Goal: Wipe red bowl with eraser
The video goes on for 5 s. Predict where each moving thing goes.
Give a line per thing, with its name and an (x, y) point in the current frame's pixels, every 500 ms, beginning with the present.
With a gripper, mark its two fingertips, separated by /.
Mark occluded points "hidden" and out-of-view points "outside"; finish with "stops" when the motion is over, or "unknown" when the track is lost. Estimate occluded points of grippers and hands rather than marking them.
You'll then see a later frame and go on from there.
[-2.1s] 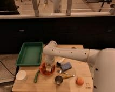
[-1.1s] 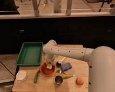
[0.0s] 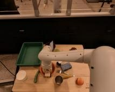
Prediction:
white and black eraser: (47, 74) (53, 70) (48, 67) (46, 66) (50, 68) (53, 70) (51, 67) (45, 68) (46, 72) (51, 70) (48, 68)
robot's right gripper: (48, 73)/(47, 73) (54, 69)/(53, 69) (50, 64)/(50, 64) (43, 65)/(42, 65) (45, 72)/(44, 72) (53, 71)/(52, 71) (52, 65)/(51, 65) (44, 66)/(44, 66) (45, 71)/(44, 72) (52, 69)/(51, 70) (49, 66)/(48, 66)

